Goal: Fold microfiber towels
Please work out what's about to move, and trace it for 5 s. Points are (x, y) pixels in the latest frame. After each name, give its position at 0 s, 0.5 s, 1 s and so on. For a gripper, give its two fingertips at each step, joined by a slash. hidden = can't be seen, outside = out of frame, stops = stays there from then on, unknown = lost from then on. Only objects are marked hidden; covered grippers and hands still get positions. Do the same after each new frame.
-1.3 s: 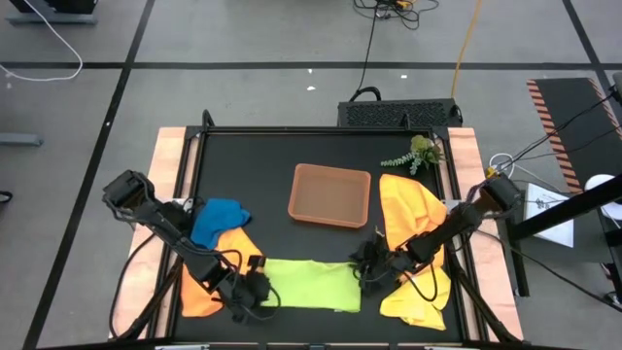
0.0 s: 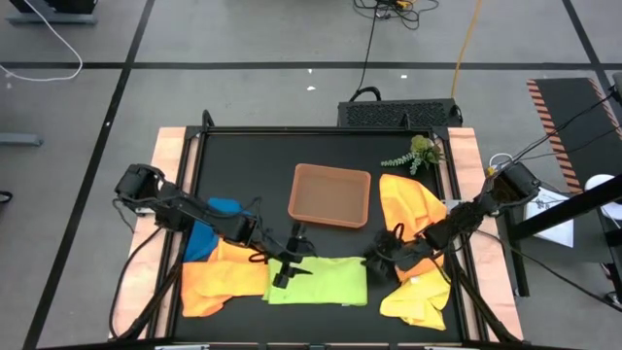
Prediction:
left gripper: (313, 273)/(317, 255) (319, 268)/(322, 250) (325, 263)/(328, 246) (330, 259)/(333, 241) (330, 259)/(333, 241) (330, 263)/(333, 245) stops

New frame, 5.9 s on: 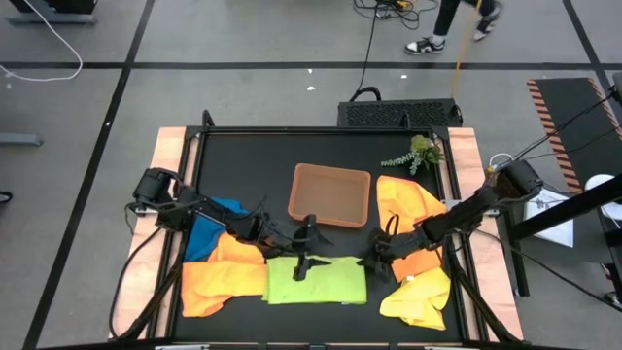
left gripper: (332, 262)/(334, 245) (338, 265)/(341, 248) (343, 268)/(349, 251) (349, 271)/(356, 254) (350, 268)/(355, 254) (351, 264)/(354, 255) (349, 259)/(351, 256) (348, 259)/(349, 257) (346, 259)/(347, 257) (344, 258)/(345, 256) (338, 257)/(339, 255)
right gripper: (357, 264)/(358, 262) (355, 264)/(356, 261) (353, 263)/(354, 260) (351, 262)/(352, 260) (352, 268)/(353, 265) (353, 275)/(354, 271) (351, 281)/(352, 275) (351, 282)/(354, 260) (357, 280)/(359, 261) stops

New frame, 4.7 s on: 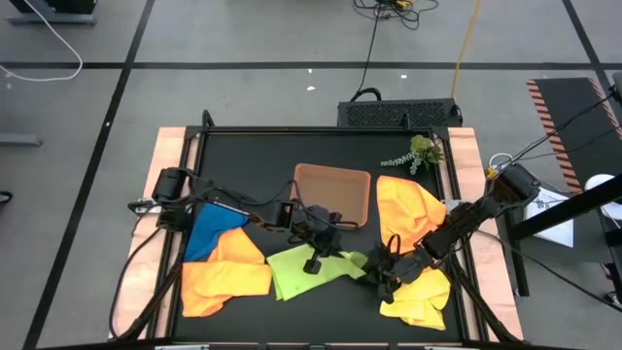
green microfiber towel: (315, 270) (314, 267) (313, 264) (314, 260) (317, 258) (337, 276) (328, 302) (318, 283) (320, 250) (325, 229) (327, 217)
left gripper: (344, 258)/(345, 256) (334, 256)/(335, 254) (324, 255)/(325, 252) (324, 249)/(325, 246) (323, 246)/(324, 243) (317, 262)/(318, 260) (305, 291)/(306, 288) (312, 253)/(313, 250) (308, 216)/(308, 213) (306, 205)/(309, 192) (303, 206)/(311, 186)
right gripper: (357, 280)/(362, 267) (353, 278)/(359, 263) (350, 276)/(357, 259) (341, 276)/(346, 257) (342, 269)/(344, 260) (356, 277)/(356, 274) (350, 303)/(350, 300) (343, 265)/(343, 262) (342, 222)/(342, 219) (347, 203)/(348, 201) (347, 199)/(348, 196)

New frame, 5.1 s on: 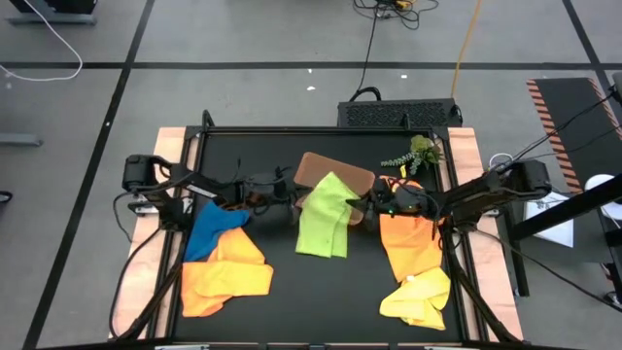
green microfiber towel: (326, 218) (336, 245) (344, 272) (349, 289) (349, 286) (346, 279) (337, 278) (326, 278) (326, 274) (327, 270) (328, 264)
left gripper: (302, 210)/(312, 190) (308, 221)/(313, 205) (314, 238)/(317, 221) (322, 255)/(327, 236) (329, 263)/(337, 246) (328, 266)/(340, 251) (322, 271)/(338, 256) (315, 274)/(333, 260) (320, 263)/(337, 251) (323, 255)/(338, 245) (319, 256)/(330, 249)
right gripper: (345, 202)/(346, 199) (351, 231)/(351, 228) (356, 256)/(354, 253) (357, 268)/(355, 266) (357, 270)/(356, 268) (360, 275)/(358, 273) (354, 276)/(352, 274) (353, 280)/(350, 278) (353, 272)/(351, 269) (354, 262)/(352, 260) (357, 253)/(356, 250)

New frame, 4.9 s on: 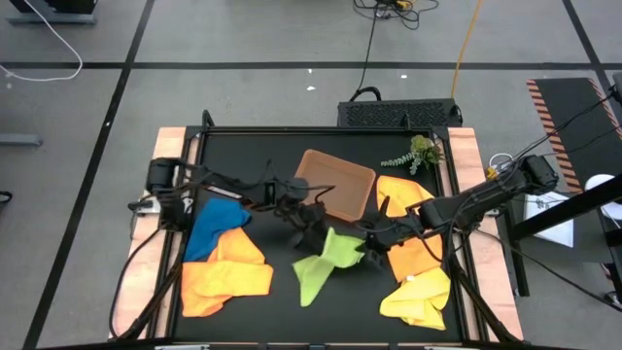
green microfiber towel: (327, 263) (331, 268) (338, 271) (342, 272) (333, 276) (317, 282) (306, 276) (304, 275) (309, 273) (324, 270) (323, 289)
left gripper: (319, 255)/(331, 246) (319, 263)/(327, 259) (323, 265)/(328, 263) (324, 263)/(334, 259) (318, 264)/(333, 258) (310, 268)/(328, 260) (305, 271)/(323, 268) (311, 267)/(321, 264) (313, 264)/(318, 262) (309, 264)/(312, 262) (295, 285)/(296, 282)
right gripper: (357, 251)/(355, 248) (361, 259)/(359, 256) (369, 267)/(367, 264) (372, 269)/(370, 266) (360, 276)/(358, 273) (342, 287)/(340, 285) (329, 279)/(328, 276) (328, 278)/(326, 276) (333, 279)/(332, 276) (351, 283)/(350, 280) (358, 296)/(357, 293)

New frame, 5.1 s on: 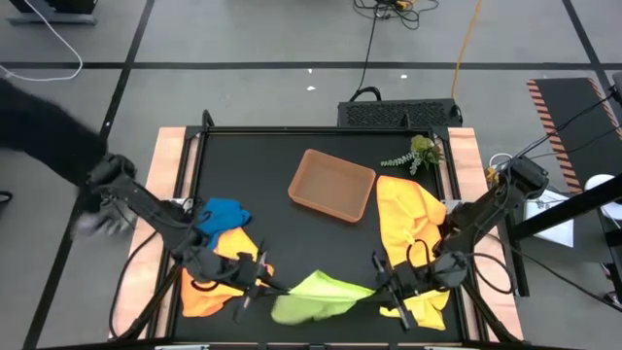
green microfiber towel: (320, 298) (318, 291) (322, 276) (328, 272) stops
left gripper: (289, 295)/(290, 292) (313, 273)/(317, 269) (313, 249)/(326, 239) (308, 252)/(322, 238) (316, 265)/(320, 250) (313, 278)/(316, 263) (313, 293)/(317, 276) (313, 307)/(319, 289) (310, 315)/(319, 296) (307, 321)/(320, 302) (306, 323)/(320, 306)
right gripper: (358, 301)/(357, 298) (343, 277)/(342, 273) (354, 266)/(353, 258) (359, 262)/(362, 249) (354, 257)/(355, 244) (348, 256)/(350, 244) (350, 260)/(351, 249) (352, 265)/(352, 253) stops

